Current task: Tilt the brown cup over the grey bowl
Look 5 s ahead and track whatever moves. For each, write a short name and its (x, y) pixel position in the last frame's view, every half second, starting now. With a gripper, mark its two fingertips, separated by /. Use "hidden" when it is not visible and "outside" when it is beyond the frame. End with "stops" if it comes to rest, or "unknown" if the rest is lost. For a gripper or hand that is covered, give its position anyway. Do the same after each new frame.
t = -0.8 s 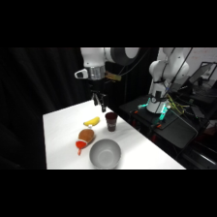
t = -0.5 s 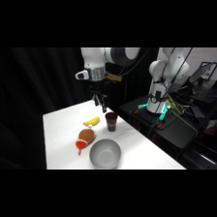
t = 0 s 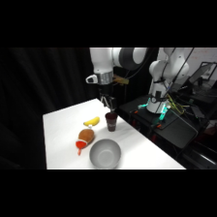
brown cup: (111, 122) (111, 122) (111, 122) (111, 122) (111, 123) (111, 125) (111, 127) (111, 130) (116, 130) (122, 124) (119, 122)
gripper: (105, 106)/(112, 113) (111, 112)/(117, 119) (112, 119)/(117, 126) (113, 124)/(115, 126) (113, 124)/(113, 125) (112, 119)/(112, 119) (111, 117)/(111, 118) (116, 126)/(117, 126) (119, 122)/(120, 122) (122, 115)/(123, 114) (117, 112)/(118, 111)

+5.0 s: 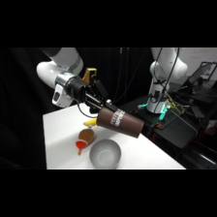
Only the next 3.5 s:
brown cup: (119, 122) (110, 122) (101, 122) (102, 120) (104, 118) (108, 121) stops
gripper: (117, 112)/(118, 111) (108, 113)/(108, 113) (103, 117)/(104, 117) (101, 116)/(102, 116) (108, 118)/(108, 119) (109, 122)/(109, 122) (108, 122)/(109, 124) (108, 116)/(113, 124)

